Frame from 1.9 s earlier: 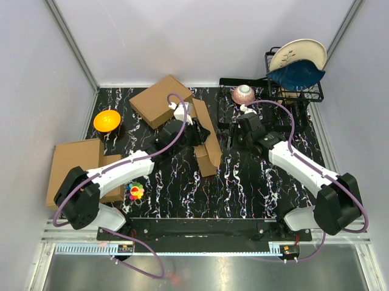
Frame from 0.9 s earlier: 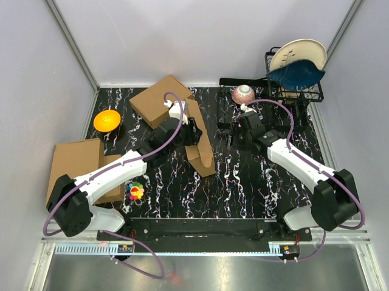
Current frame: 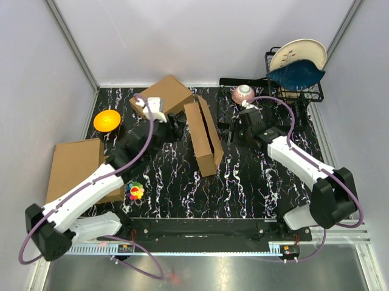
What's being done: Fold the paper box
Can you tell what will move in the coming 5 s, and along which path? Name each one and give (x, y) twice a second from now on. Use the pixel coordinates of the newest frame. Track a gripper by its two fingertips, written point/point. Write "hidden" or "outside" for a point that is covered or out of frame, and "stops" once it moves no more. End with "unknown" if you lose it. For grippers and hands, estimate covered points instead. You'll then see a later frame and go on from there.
open brown cardboard box: (204, 135) (204, 135) (206, 136) (206, 144) (205, 143) (206, 139) stops
left gripper: (184, 124)/(181, 137) (185, 134)/(185, 148) (193, 137)/(194, 151) (209, 151)/(204, 161) (209, 150)/(204, 160) (210, 142)/(205, 154) (204, 136)/(199, 150) (197, 135)/(190, 151) (195, 133)/(186, 151) (196, 132)/(187, 150) (191, 131)/(183, 149)
right gripper: (229, 141)/(230, 145) (220, 133)/(223, 138) (217, 130)/(220, 136) (208, 128)/(215, 133) (208, 125)/(214, 130) (217, 115)/(222, 120) (235, 106)/(238, 113) (242, 121)/(244, 132) (244, 130)/(246, 144) stops

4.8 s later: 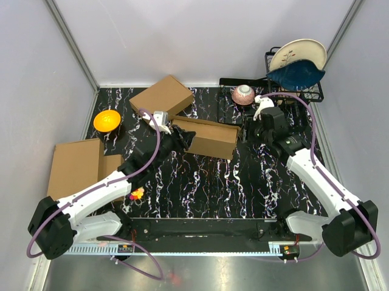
left gripper: (196, 132)/(187, 150) (185, 129)/(179, 147) (172, 127)/(168, 144) (169, 128)/(164, 143) (168, 125)/(163, 139) (168, 123)/(163, 138) (168, 119)/(163, 132) (169, 119)/(164, 131) (170, 121)/(166, 133) stops

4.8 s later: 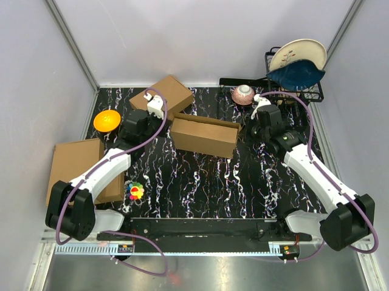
left gripper: (171, 121)/(166, 133) (171, 121)/(167, 133) (172, 122)/(168, 133) (173, 123)/(169, 132) (174, 124)/(170, 133) (174, 125)/(170, 133) stops
right gripper: (244, 129)/(246, 140) (238, 131)/(242, 139) (234, 132)/(239, 138) (232, 132)/(237, 137) (231, 132)/(236, 136) stops

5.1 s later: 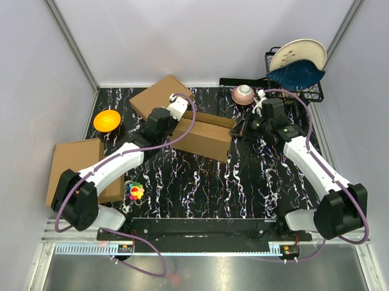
left gripper: (177, 127)/(172, 134) (177, 127)/(173, 134) (179, 126)/(175, 134) (180, 124)/(176, 133) (178, 122)/(174, 132) (176, 120)/(174, 130) (177, 120)/(174, 128) (176, 120)/(173, 123) (176, 121)/(174, 124) (174, 124)/(172, 126) (176, 128)/(174, 132)
right gripper: (230, 131)/(235, 135) (233, 132)/(238, 136) (237, 132)/(241, 137) stops

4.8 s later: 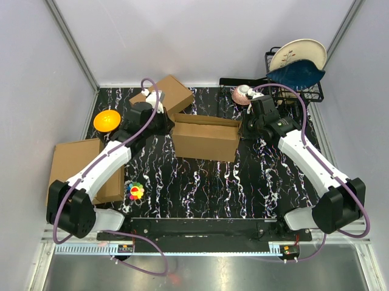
left gripper: (175, 124)/(173, 127) (177, 132)/(176, 138) (180, 135)/(180, 143) (182, 136)/(182, 143) (182, 136)/(182, 143) (183, 136)/(182, 144) (183, 138)/(182, 146) (183, 139)/(182, 149) (185, 141)/(184, 151) stops

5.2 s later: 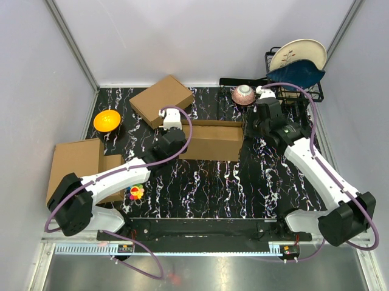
left gripper: (187, 141)/(186, 152) (187, 142)/(186, 152) (186, 143)/(185, 153) (182, 146)/(182, 155) (180, 147)/(180, 156) (183, 143)/(182, 158) (178, 140)/(178, 156) (174, 134)/(175, 150) (176, 136)/(177, 148) stops

